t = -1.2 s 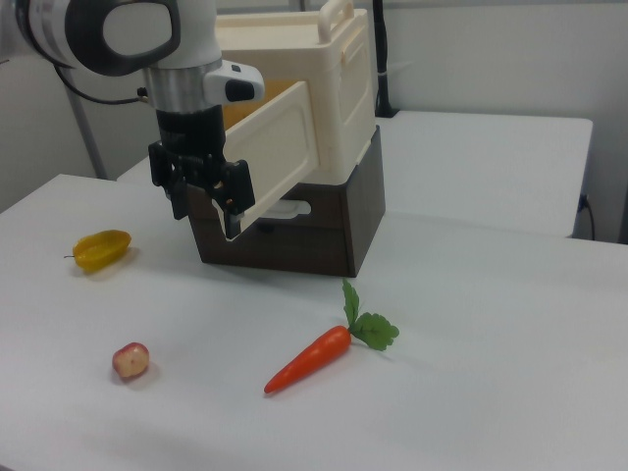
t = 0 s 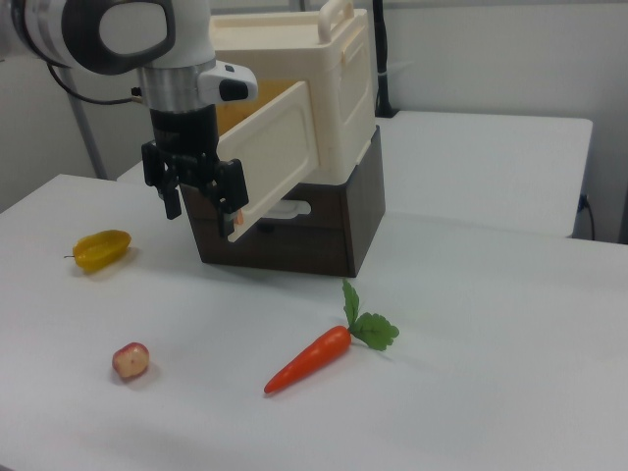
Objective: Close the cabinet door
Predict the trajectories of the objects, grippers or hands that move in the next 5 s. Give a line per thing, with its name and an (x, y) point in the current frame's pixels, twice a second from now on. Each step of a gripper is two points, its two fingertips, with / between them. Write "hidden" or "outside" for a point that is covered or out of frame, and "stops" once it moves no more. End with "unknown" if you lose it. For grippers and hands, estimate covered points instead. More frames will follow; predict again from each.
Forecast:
cream cabinet door with orange handle: (269, 157) (269, 157) (269, 157) (261, 155) (252, 154) (247, 147) (246, 136) (245, 126) (246, 124) stops
gripper: (227, 236)/(179, 220) (224, 227)/(171, 218) (230, 232)/(219, 233) (282, 212)/(281, 212) (279, 196)/(279, 196) (240, 182)/(240, 182) (218, 161)/(218, 161) (214, 140)/(214, 140) (219, 124)/(218, 125) (216, 132)/(216, 132) (197, 174)/(197, 174)

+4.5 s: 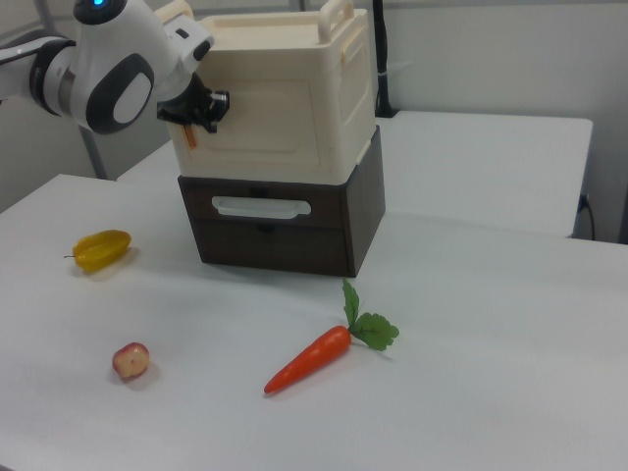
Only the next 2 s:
gripper: (217, 130)/(216, 130) (198, 171)/(197, 171) (195, 218)/(171, 213) (210, 222)/(161, 210) (211, 221)/(163, 209)

